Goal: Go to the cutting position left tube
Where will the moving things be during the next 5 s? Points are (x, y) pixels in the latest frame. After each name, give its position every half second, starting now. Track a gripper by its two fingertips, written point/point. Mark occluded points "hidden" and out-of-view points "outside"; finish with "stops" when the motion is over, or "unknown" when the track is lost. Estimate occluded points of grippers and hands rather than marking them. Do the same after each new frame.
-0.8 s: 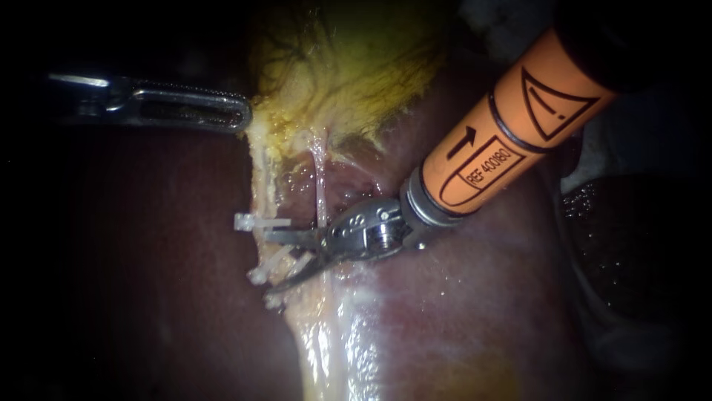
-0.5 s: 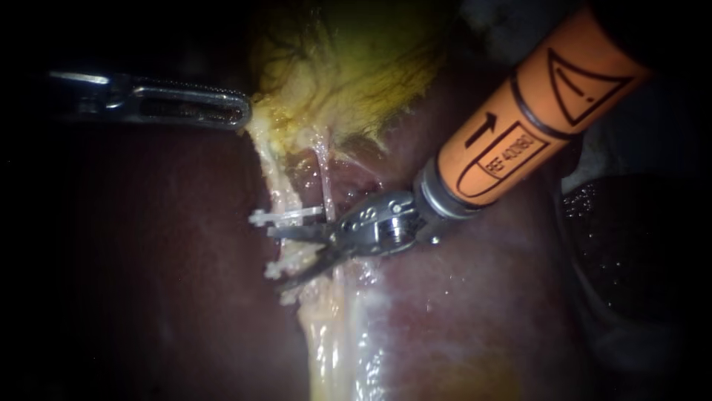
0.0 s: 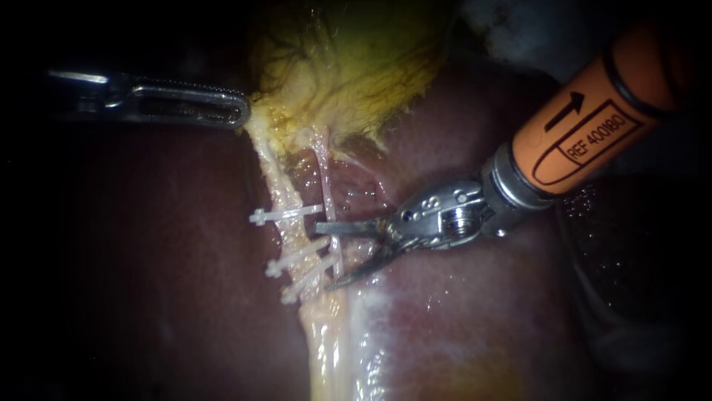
right gripper (scissors): (316, 227)/(326, 288) (320, 219)/(333, 274) (328, 218)/(331, 267) (333, 215)/(330, 258) (330, 212)/(331, 251) (343, 214)/(356, 253) (343, 217)/(361, 256) (329, 219)/(344, 256) (315, 222)/(327, 257) (306, 217)/(313, 247) (297, 221)/(298, 248)

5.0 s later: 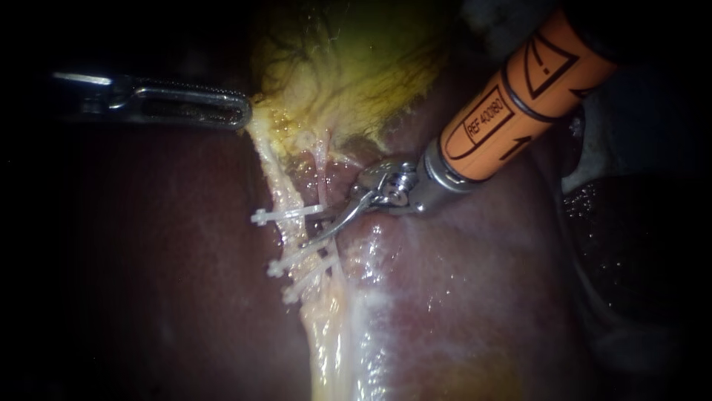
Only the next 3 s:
thick cream-colored tube: (289, 221) (282, 221) (274, 222) (267, 223) stops
white plastic clip: (286, 215) (276, 217) (267, 219) (257, 221) (262, 215) (265, 210) (261, 208)
white plastic clip: (297, 257) (290, 258) (284, 260) (277, 261) (276, 258) stops
white plastic clip: (309, 278) (304, 278) (298, 278) (293, 278) (293, 275) stops
right gripper (scissors): (297, 221)/(298, 248) (273, 227)/(283, 259) (248, 233)/(267, 270) (224, 239)/(251, 281) (212, 235)/(238, 276) (202, 230)/(227, 272) (198, 228)/(222, 271)

